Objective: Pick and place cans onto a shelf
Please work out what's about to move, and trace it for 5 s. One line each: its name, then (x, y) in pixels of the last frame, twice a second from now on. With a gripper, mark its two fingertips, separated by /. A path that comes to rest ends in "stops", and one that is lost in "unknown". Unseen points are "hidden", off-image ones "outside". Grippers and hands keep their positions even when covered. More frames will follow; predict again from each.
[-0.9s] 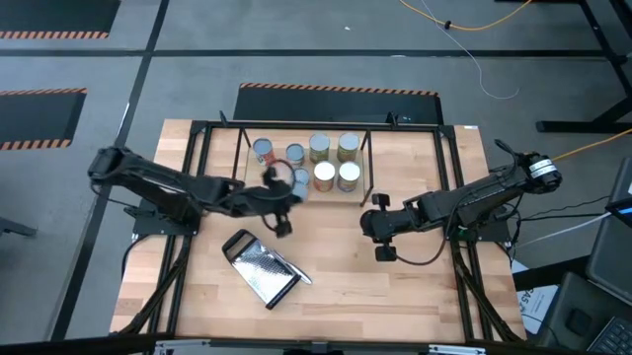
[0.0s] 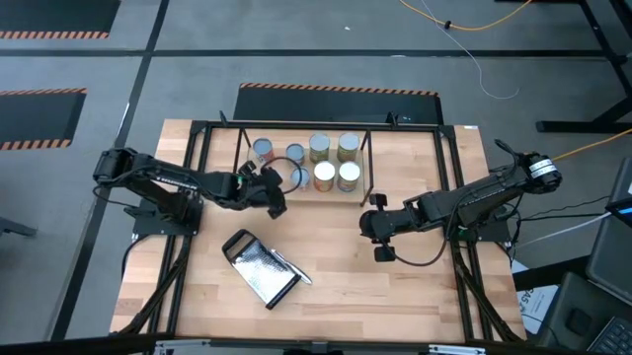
robot's left gripper: (278, 184)/(278, 184) (278, 183)/(279, 184) (278, 183)/(280, 185) (295, 183)/(296, 184) (268, 162)/(268, 162) (248, 186)/(248, 186) (240, 191)/(240, 192) (249, 197)/(249, 197) stops
robot's right gripper: (361, 235)/(361, 228) (360, 235)/(359, 228) (360, 235)/(359, 228) (360, 235)/(359, 228) (360, 235)/(359, 228) (359, 235)/(359, 228) (359, 235)/(358, 228) (359, 235)/(358, 228) (360, 237)/(359, 230) (398, 220)/(396, 212) (400, 223)/(398, 216)

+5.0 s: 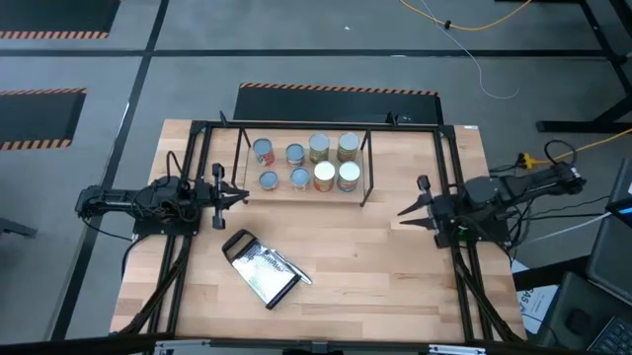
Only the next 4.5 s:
robot's right gripper: (400, 223)/(398, 216) (400, 206)/(400, 198) (401, 201)/(402, 194) (396, 193)/(398, 186) (394, 206)/(394, 200) stops

